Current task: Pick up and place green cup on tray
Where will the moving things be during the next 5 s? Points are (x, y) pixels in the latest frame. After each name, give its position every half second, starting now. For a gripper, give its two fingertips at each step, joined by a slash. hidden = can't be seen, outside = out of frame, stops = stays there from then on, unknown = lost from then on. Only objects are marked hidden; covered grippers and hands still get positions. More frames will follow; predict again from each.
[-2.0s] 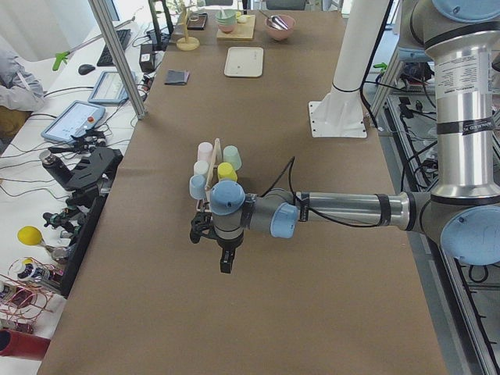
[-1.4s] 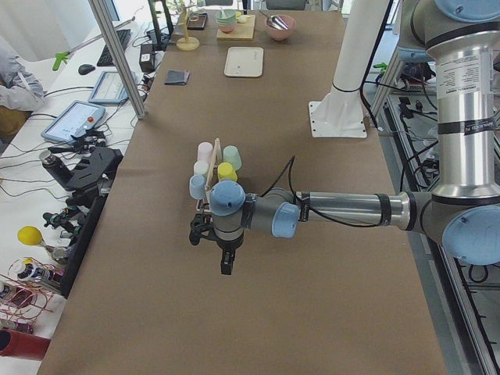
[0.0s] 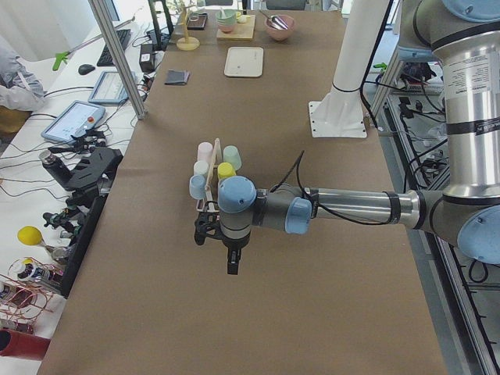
robot's left gripper: (234, 269)/(237, 242) (234, 265)/(238, 238) (234, 265)/(237, 238) (234, 259)/(238, 233) (237, 219)/(247, 199) (239, 175)/(255, 163) (253, 157)/(272, 151) (257, 145)/(277, 149) (243, 133)/(263, 143) (238, 127)/(256, 140) (235, 132)/(251, 146)
robot's right gripper: (245, 14)/(246, 8) (245, 14)/(246, 8) (245, 14)/(246, 8) (244, 14)/(245, 8) (237, 21)/(238, 15) (237, 39)/(239, 34) (244, 46)/(246, 40) (246, 47)/(248, 41) (247, 49)/(248, 44) (248, 51)/(249, 46) (248, 50)/(248, 49)

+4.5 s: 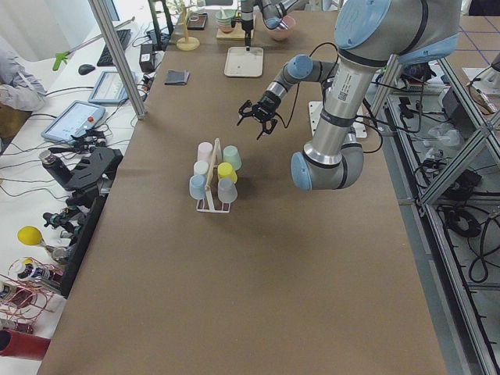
green cup: (232, 158) (232, 158) (232, 158) (232, 158) (232, 158) (232, 158) (231, 158) (230, 157) (229, 157) (230, 150) (230, 143)
cream tray: (244, 62) (243, 62) (242, 62) (238, 63) (230, 67) (223, 70) (230, 82) (237, 93) (244, 105) (235, 107) (224, 109)
robot's left gripper: (238, 127)/(256, 140) (235, 132)/(252, 145) (236, 138)/(252, 151) (236, 142)/(251, 154) (232, 145)/(246, 157) (227, 148)/(240, 160) (223, 153)/(235, 165) (219, 156)/(232, 168) (218, 158)/(229, 168) (218, 155)/(228, 165) (220, 143)/(231, 153)
robot's right gripper: (248, 51)/(249, 46) (248, 50)/(249, 49) (248, 49)/(249, 49) (241, 42)/(241, 42) (233, 42)/(233, 42) (231, 56)/(231, 56) (236, 68)/(236, 68) (244, 81)/(244, 80) (247, 87)/(247, 87) (243, 89)/(243, 88) (229, 88)/(229, 88)

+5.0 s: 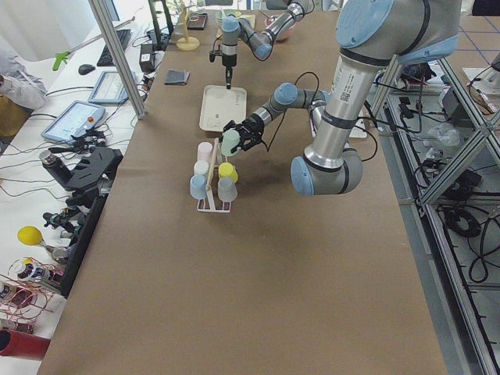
green cup: (230, 143) (234, 136) (237, 130) (240, 123) (227, 112) (213, 101) (208, 97) (213, 102) (213, 105) (215, 107) (217, 108)
robot's left gripper: (220, 143)/(231, 152) (224, 134)/(237, 143) (228, 127)/(241, 137) (231, 127)/(240, 133) (220, 115)/(226, 113) (206, 108)/(209, 101) (207, 109)/(207, 100) (211, 112)/(210, 103) (211, 115)/(210, 107) stops
robot's right gripper: (229, 88)/(229, 88) (225, 93)/(225, 93) (227, 96)/(227, 95) (223, 88)/(224, 82) (220, 72)/(220, 66) (226, 55)/(228, 50) (236, 48)/(237, 43) (240, 34)/(240, 29) (245, 19)/(243, 11) (250, 6)/outside (252, 6)/outside

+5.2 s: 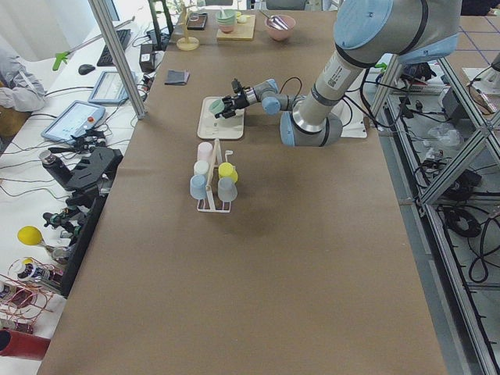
robot's left gripper: (215, 117)/(214, 109) (219, 117)/(218, 109) (222, 116)/(221, 106) (223, 115)/(221, 104) (222, 110)/(221, 98) (211, 104)/(212, 92) (189, 106)/(196, 96) (169, 137)/(179, 124) (169, 194)/(180, 175) (198, 239)/(209, 216) (223, 265)/(230, 238)

